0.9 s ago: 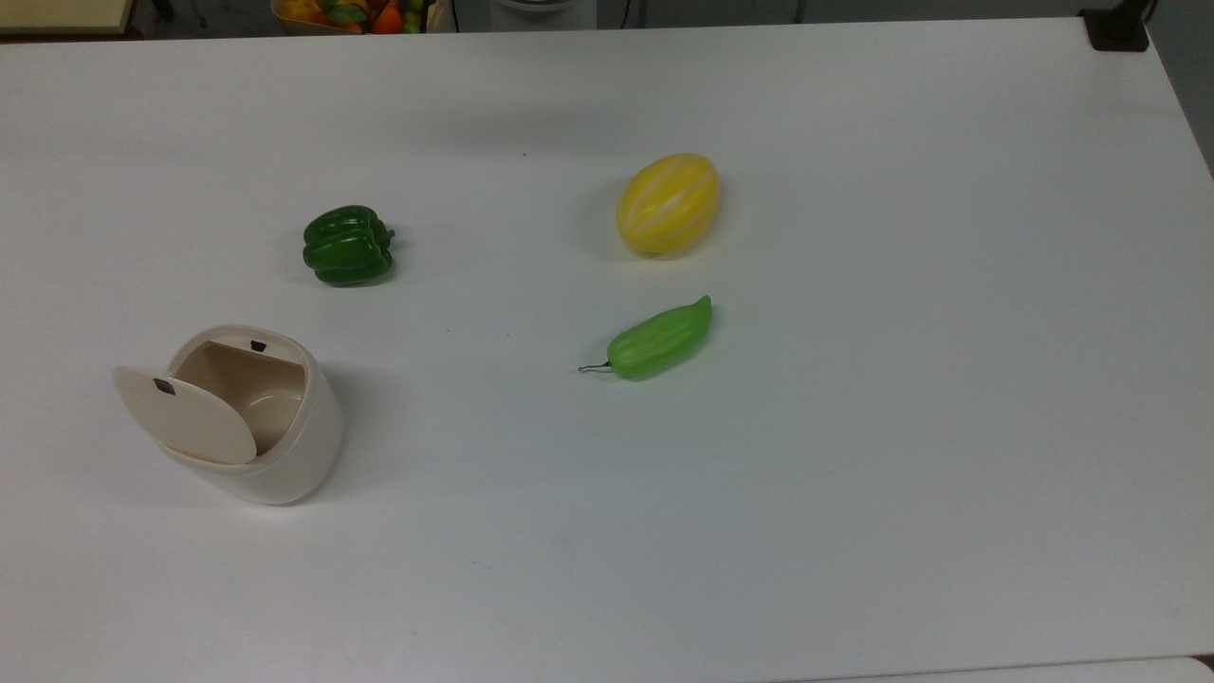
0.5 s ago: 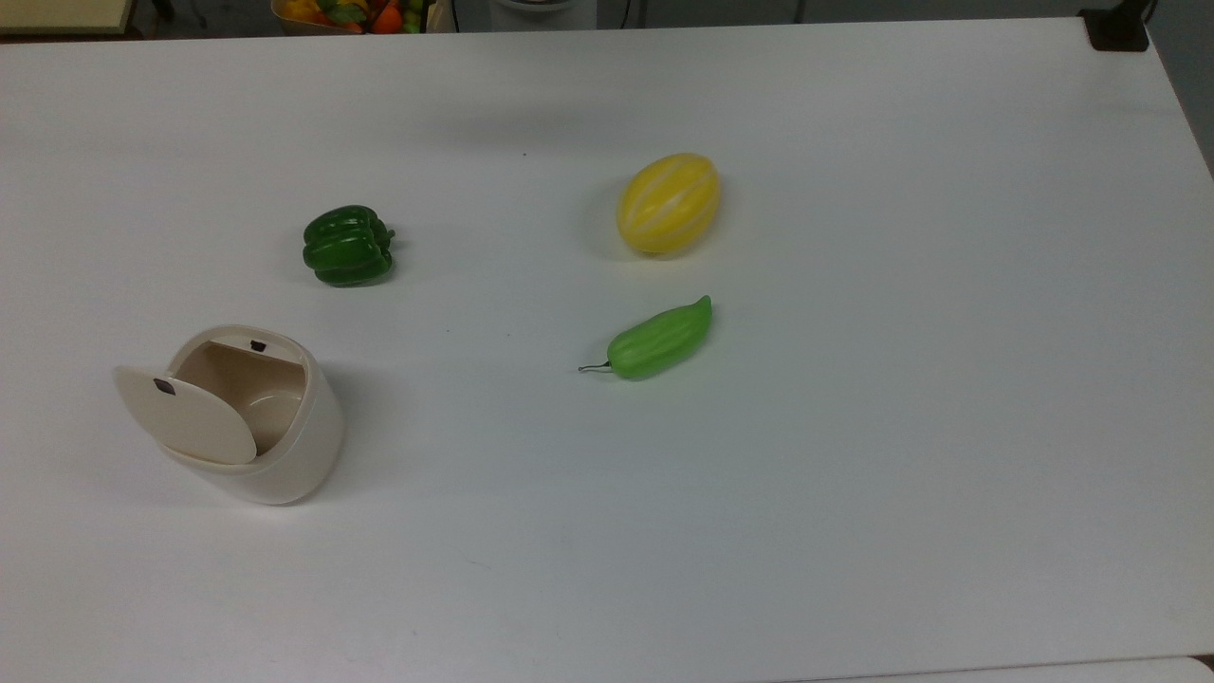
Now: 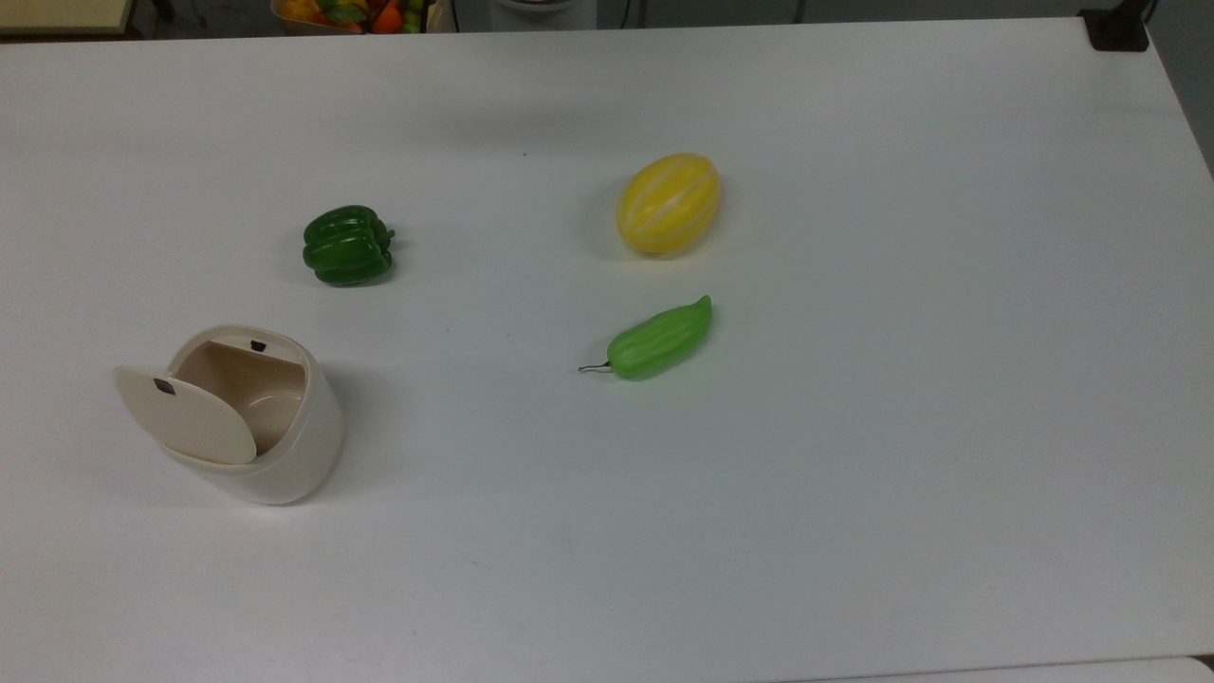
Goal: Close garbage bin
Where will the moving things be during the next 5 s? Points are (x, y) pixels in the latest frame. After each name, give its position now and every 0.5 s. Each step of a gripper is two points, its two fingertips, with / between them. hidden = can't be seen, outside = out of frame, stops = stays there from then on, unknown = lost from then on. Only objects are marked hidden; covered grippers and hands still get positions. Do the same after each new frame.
gripper: outside/(402, 0) outside/(402, 2) (336, 13)/(386, 17) (337, 45)/(363, 47) (280, 103)/(305, 106) (222, 144)/(244, 147) (150, 217)/(169, 222) (111, 253)/(128, 259) (118, 334)/(135, 340) (137, 386)/(153, 393) (141, 398)/(150, 402)

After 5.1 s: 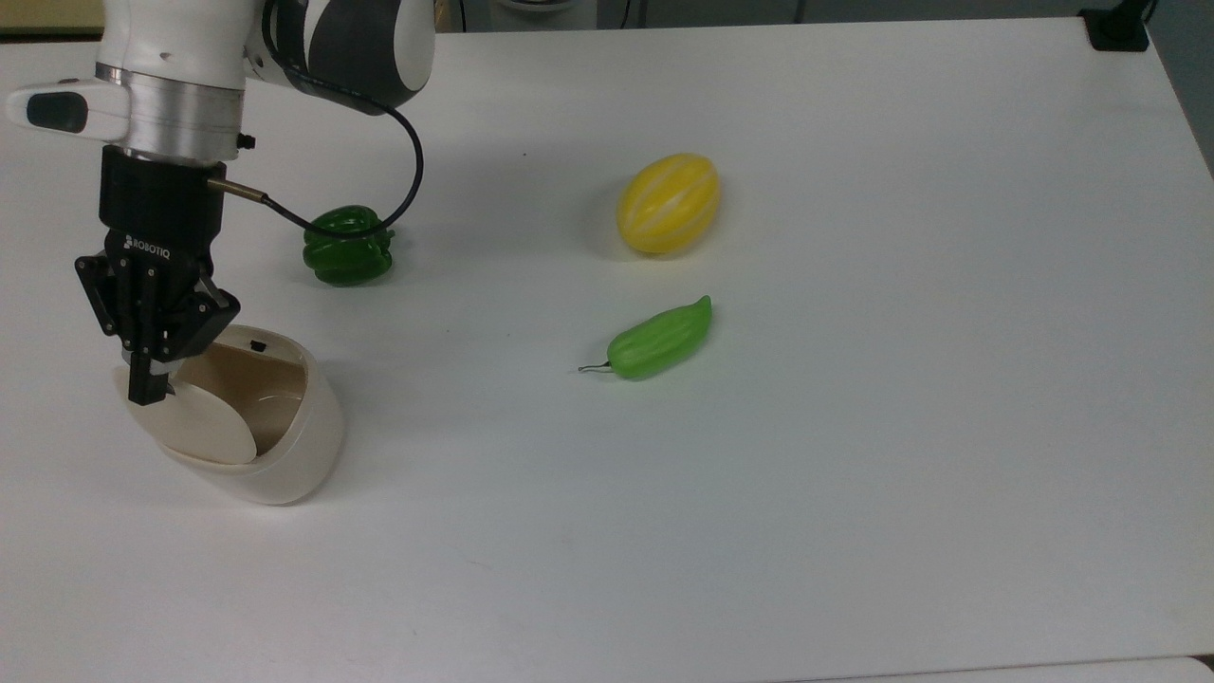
beige garbage bin lid: (186, 415) (191, 408) (217, 397) (227, 398) stops
gripper: (144, 399)/(150, 402) (168, 403)/(169, 403) (221, 382)/(222, 383) (251, 379)/(252, 379) (255, 380)/(256, 380) (256, 381)/(256, 381) (253, 380)/(254, 380) (271, 279)/(273, 280) (387, 133)/(408, 138) (439, 67)/(522, 73) (417, 44)/(515, 53)

